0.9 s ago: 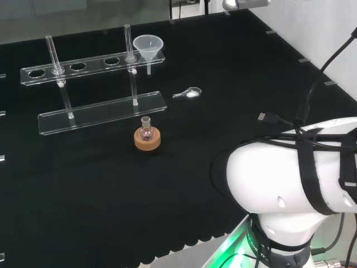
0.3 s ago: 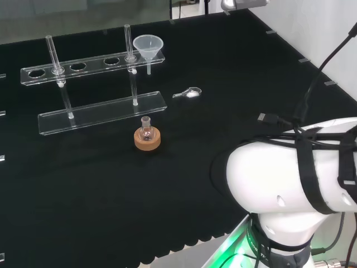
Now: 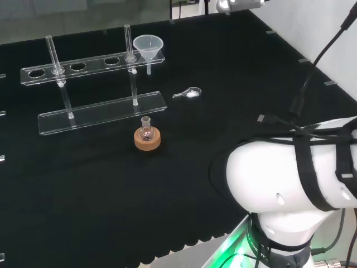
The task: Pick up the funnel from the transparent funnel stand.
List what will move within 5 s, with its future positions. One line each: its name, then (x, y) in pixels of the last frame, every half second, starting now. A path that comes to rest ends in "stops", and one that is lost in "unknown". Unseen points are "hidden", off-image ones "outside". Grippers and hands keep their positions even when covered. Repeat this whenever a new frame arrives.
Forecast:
robot's hand: outside outside outside (154, 1) (143, 18) (138, 32) (139, 40) (142, 44) (145, 44) (144, 42) (145, 46)

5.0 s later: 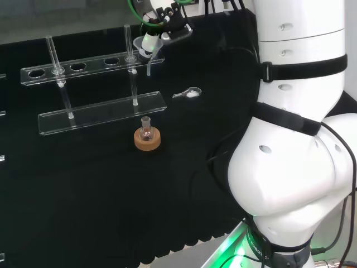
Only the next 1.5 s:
translucent plastic funnel: (148, 50) (150, 50) (147, 34) (144, 22)
robot's hand: (145, 46) (156, 49) (150, 32) (145, 22)

